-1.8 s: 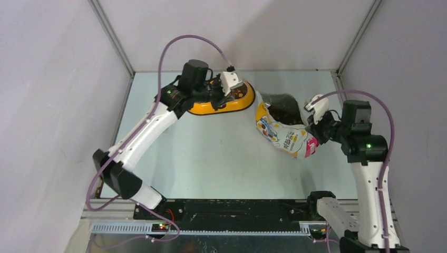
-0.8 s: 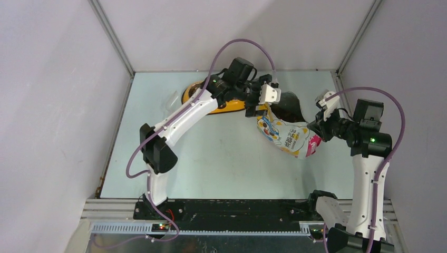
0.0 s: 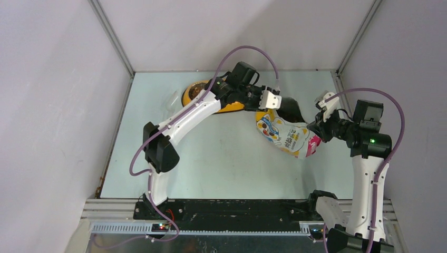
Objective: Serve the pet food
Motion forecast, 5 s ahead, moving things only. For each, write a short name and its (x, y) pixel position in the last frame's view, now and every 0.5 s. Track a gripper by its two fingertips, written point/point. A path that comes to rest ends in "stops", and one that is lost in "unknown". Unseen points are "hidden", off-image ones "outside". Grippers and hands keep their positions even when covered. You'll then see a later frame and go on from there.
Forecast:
printed pet food bag: (286, 127) (285, 130) (275, 134) (265, 138) (262, 140) (261, 139) (262, 138) stops
robot's left gripper: (266, 102)/(265, 110) (259, 110)/(259, 110) (239, 129)/(239, 129) (237, 128)/(237, 128) (236, 130)/(236, 130) (224, 131)/(223, 141) (223, 129)/(223, 147) (221, 116)/(224, 140) (237, 117)/(236, 140) (240, 130)/(238, 152) (243, 132)/(243, 143)
robot's right gripper: (308, 125)/(308, 125) (309, 125)/(309, 125) (301, 118)/(301, 118) (290, 126)/(295, 116) (285, 133)/(289, 123) (286, 131)/(289, 124) (286, 131)/(291, 120) (289, 132)/(298, 116) (291, 141)/(298, 124) (294, 141)/(298, 128) (301, 132)/(301, 132)

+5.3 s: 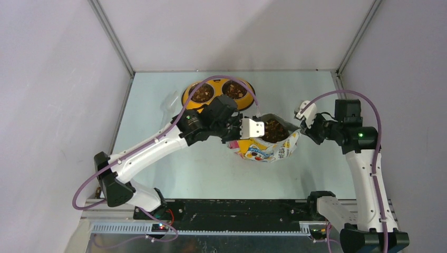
robot's left gripper: (242, 131)/(242, 137) (239, 131)/(239, 139) (240, 134)/(240, 134) (239, 135)/(239, 135) (240, 139)/(240, 139) (240, 138)/(240, 138) (237, 136)/(237, 136) (235, 134)/(235, 135) (240, 126)/(238, 143) (247, 121)/(246, 138) (250, 133)/(250, 133)
robot's right gripper: (302, 131)/(302, 131) (301, 127)/(301, 127) (301, 126)/(301, 126) (303, 118)/(303, 118) (294, 130)/(298, 119) (295, 132)/(297, 120) (294, 127)/(295, 124) (295, 124)/(295, 124) stops

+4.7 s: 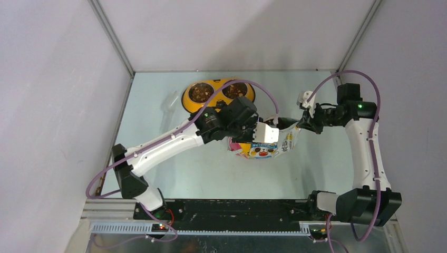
robot's left gripper: (250, 128)/(249, 137) (248, 133)/(248, 133) (242, 126)/(242, 126) (242, 128)/(242, 128) (242, 128)/(242, 128) (241, 129)/(241, 129) (241, 128)/(241, 128) (241, 131)/(241, 131) (243, 136)/(243, 136) (243, 137)/(243, 137) (242, 140)/(242, 140)
robot's right gripper: (297, 125)/(297, 125) (298, 125)/(298, 125) (294, 129)/(295, 123) (283, 136)/(283, 126) (284, 131)/(285, 120) (285, 137)/(286, 125) (286, 128)/(287, 126) (287, 130)/(287, 130) (289, 127)/(289, 127) (288, 124)/(288, 124) (285, 143)/(285, 129)

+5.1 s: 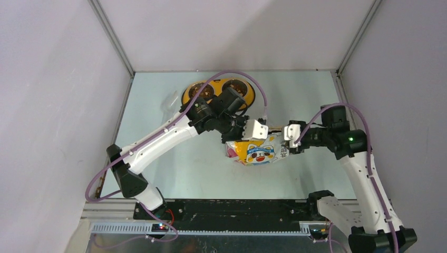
robot's left gripper: (242, 140)/(242, 140) (241, 139)/(241, 139) (242, 139)/(242, 139) (241, 139)/(241, 139) (241, 139)/(241, 139) (241, 139)/(241, 139) (241, 135)/(241, 135) (236, 123)/(235, 131) (247, 119)/(246, 135) (252, 129)/(252, 129) (253, 118)/(253, 129)
robot's right gripper: (282, 144)/(281, 130) (281, 139)/(281, 129) (282, 140)/(282, 130) (284, 144)/(285, 128) (285, 139)/(286, 130) (286, 133)/(286, 133) (287, 129)/(287, 129) (288, 123)/(288, 123) stops

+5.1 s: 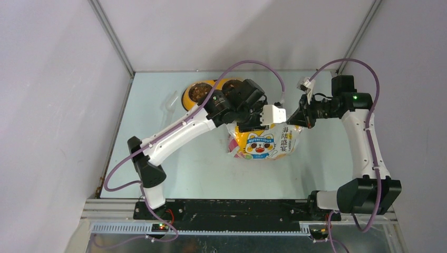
robot's left gripper: (254, 117)/(254, 128) (259, 123)/(259, 126) (260, 126)/(260, 126) (255, 129)/(255, 129) (255, 128)/(255, 132) (248, 129)/(249, 143) (245, 124)/(246, 139) (237, 129)/(238, 143) (235, 134)/(235, 134) stops
robot's right gripper: (287, 121)/(287, 121) (287, 120)/(287, 120) (288, 121)/(288, 121) (283, 130)/(285, 123) (278, 139)/(279, 128) (277, 139)/(277, 132) (275, 140)/(275, 133) (276, 134)/(276, 134) (277, 131)/(277, 131) (272, 134)/(272, 127) (267, 136)/(267, 133)

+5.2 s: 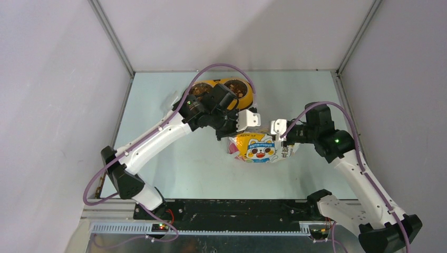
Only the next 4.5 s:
robot's right gripper: (267, 133)/(267, 133) (268, 134)/(269, 129) (273, 130)/(273, 130) (278, 131)/(279, 125) (283, 129)/(283, 129) (286, 130)/(287, 126) (292, 127)/(292, 127) (295, 132)/(297, 127) (295, 129)/(295, 129) (296, 129)/(296, 129)

